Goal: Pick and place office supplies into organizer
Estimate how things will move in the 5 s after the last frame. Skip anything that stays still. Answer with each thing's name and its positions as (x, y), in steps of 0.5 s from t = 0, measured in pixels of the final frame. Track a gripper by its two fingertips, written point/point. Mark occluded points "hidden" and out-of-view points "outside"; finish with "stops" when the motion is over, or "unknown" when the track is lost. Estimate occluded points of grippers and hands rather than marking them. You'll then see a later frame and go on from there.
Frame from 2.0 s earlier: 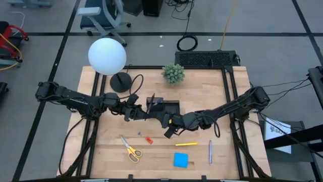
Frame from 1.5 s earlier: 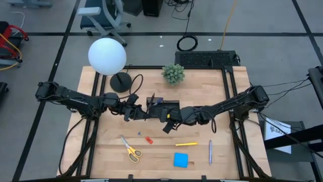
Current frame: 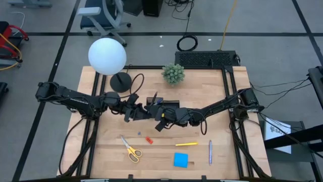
black pen: (152, 104) (154, 101) (156, 98) (159, 98) (162, 98) (162, 98) (159, 99) (157, 100) (154, 102) stops
robot's left gripper: (151, 117)/(150, 118) (150, 115)/(146, 119) (141, 105)/(138, 111) (140, 95)/(139, 103) (140, 93)/(140, 103) (146, 92)/(147, 101) stops
robot's right gripper: (145, 106)/(145, 106) (146, 103)/(146, 103) (151, 96)/(152, 95) (156, 95)/(156, 95) (162, 95)/(162, 94) (158, 95)/(158, 95) (157, 97)/(157, 96) (155, 98)/(155, 98) (156, 98)/(156, 98) (155, 99)/(156, 97) (156, 96)/(157, 93)

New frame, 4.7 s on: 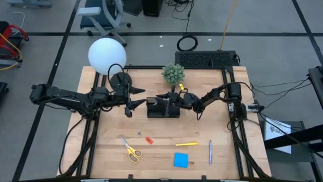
yellow pen: (186, 144) (186, 144) (186, 144) (186, 144) (186, 144) (186, 144) (186, 144) (186, 144) (187, 144) (187, 143) (186, 137)
robot's right gripper: (155, 98)/(156, 96) (158, 97)/(159, 94) (168, 103)/(169, 100) (179, 110)/(180, 106) (187, 119)/(187, 113) (190, 137)/(189, 131) (194, 143)/(193, 138) (193, 146)/(192, 141) (193, 147)/(192, 143) (192, 145)/(192, 144) (188, 138)/(188, 137)

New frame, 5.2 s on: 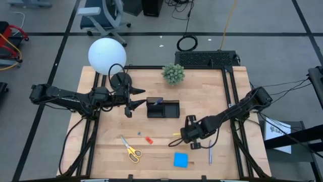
yellow pen: (185, 133) (182, 121) (175, 118) (166, 111) (158, 109) (154, 107) (152, 106) (150, 107) (150, 108) stops
robot's left gripper: (146, 91)/(146, 100) (146, 93)/(146, 101) (146, 95)/(145, 103) (146, 98)/(145, 108) (146, 102)/(145, 112) (148, 101)/(147, 112) (150, 100)/(149, 111) (150, 103)/(149, 109) (149, 107)/(148, 109) (149, 108)/(149, 109) (150, 110)/(150, 111)
robot's right gripper: (187, 134)/(187, 133) (184, 121)/(184, 120) (178, 117)/(178, 116) (166, 109)/(166, 108) (158, 108)/(158, 107) (153, 106)/(153, 105) (151, 106)/(151, 105) (149, 107)/(149, 106) (149, 108)/(150, 106) (151, 109)/(152, 105) (158, 108)/(158, 104)

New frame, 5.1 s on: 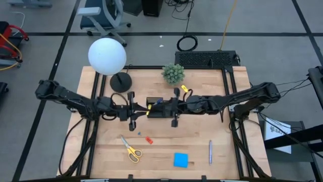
yellow pen: (148, 110) (146, 114) (145, 115) (149, 117) (152, 118) (154, 118) (157, 116) (159, 114) (161, 113) (161, 112) (162, 110)
robot's left gripper: (150, 111)/(150, 112) (147, 118)/(147, 119) (147, 119)/(147, 120) (153, 123)/(153, 123) (156, 124)/(156, 124) (157, 125)/(157, 125) (160, 123)/(160, 123) (162, 121)/(162, 121) (163, 119)/(162, 120) (162, 119)/(162, 121) (158, 111)/(159, 116)

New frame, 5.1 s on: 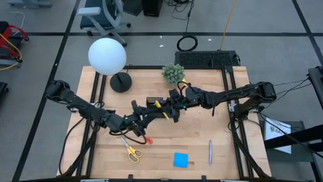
yellow pen: (163, 110) (160, 106) (163, 100) (162, 97) (158, 97) (157, 99) (156, 101) (154, 104) stops
robot's left gripper: (156, 109)/(158, 115) (144, 91)/(147, 96) (136, 85)/(138, 87) (138, 85)/(140, 88) stops
robot's right gripper: (156, 108)/(156, 107) (156, 107)/(156, 106) (157, 102)/(157, 101) (162, 93)/(162, 92) (154, 95)/(155, 94) (154, 98)/(154, 97) (154, 99)/(154, 98) (154, 101)/(155, 97) (154, 101)/(155, 96) (158, 113)/(157, 107) (162, 128)/(160, 122)

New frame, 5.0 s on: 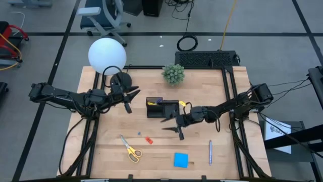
robot's right gripper: (162, 128)/(160, 122) (172, 136)/(171, 130) (184, 134)/(183, 128) (191, 132)/(192, 129) (198, 136)/(202, 133) (208, 135)/(213, 133) (207, 140)/(212, 139) (207, 149)/(212, 147) stops

